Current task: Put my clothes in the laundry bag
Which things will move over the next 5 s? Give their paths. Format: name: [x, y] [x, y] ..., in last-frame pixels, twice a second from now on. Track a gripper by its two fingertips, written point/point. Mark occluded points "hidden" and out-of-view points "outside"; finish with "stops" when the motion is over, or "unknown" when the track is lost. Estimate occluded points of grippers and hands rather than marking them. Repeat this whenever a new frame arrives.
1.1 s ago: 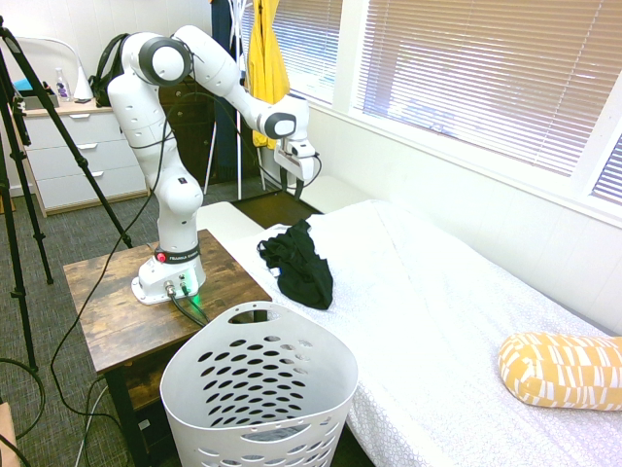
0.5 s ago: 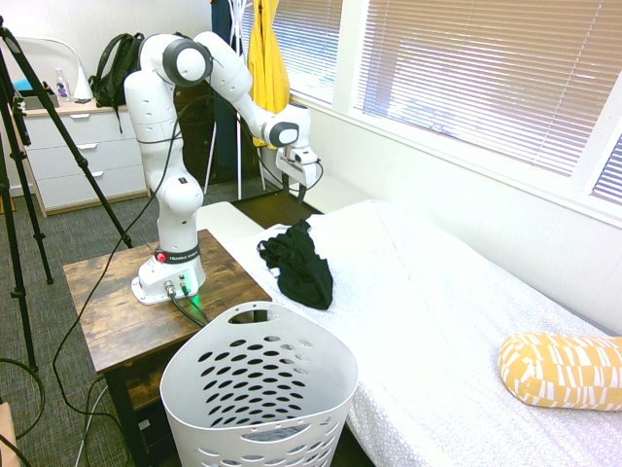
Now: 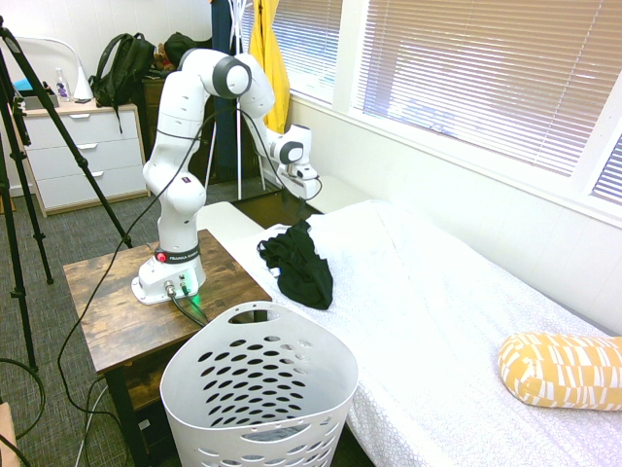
black garment: [298, 267] [298, 267] [298, 267] [300, 271] [302, 273] [302, 273] [303, 273] [308, 262] [319, 238] [333, 212] [276, 258]
gripper: [299, 218]/[287, 210] [289, 236]/[277, 229] [284, 247]/[270, 242] [289, 257]/[274, 253] [292, 262]/[279, 259] [290, 262]/[282, 260] [289, 260]/[287, 260] [297, 239]/[296, 239] [332, 182]/[331, 182] [334, 140]/[333, 141] [287, 191]/[285, 192]

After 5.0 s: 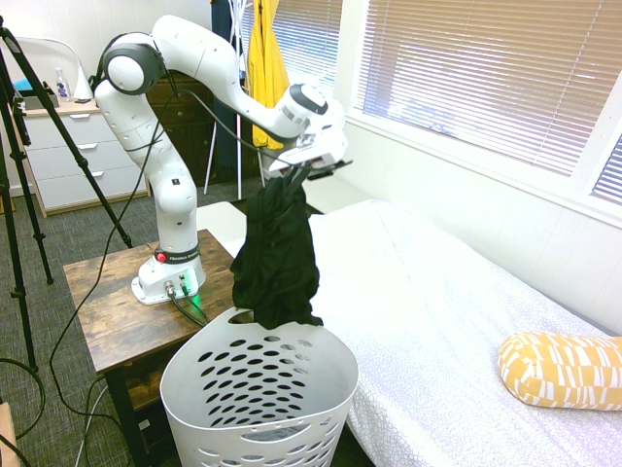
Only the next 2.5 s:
black garment: [276, 258] [232, 341] [234, 385] [248, 419] [252, 434] [254, 444]
gripper: [287, 191]/[285, 192] [240, 289]/[239, 289] [240, 347]/[239, 347] [241, 366]/[239, 364] [270, 357]/[267, 351] [341, 254]/[331, 248]

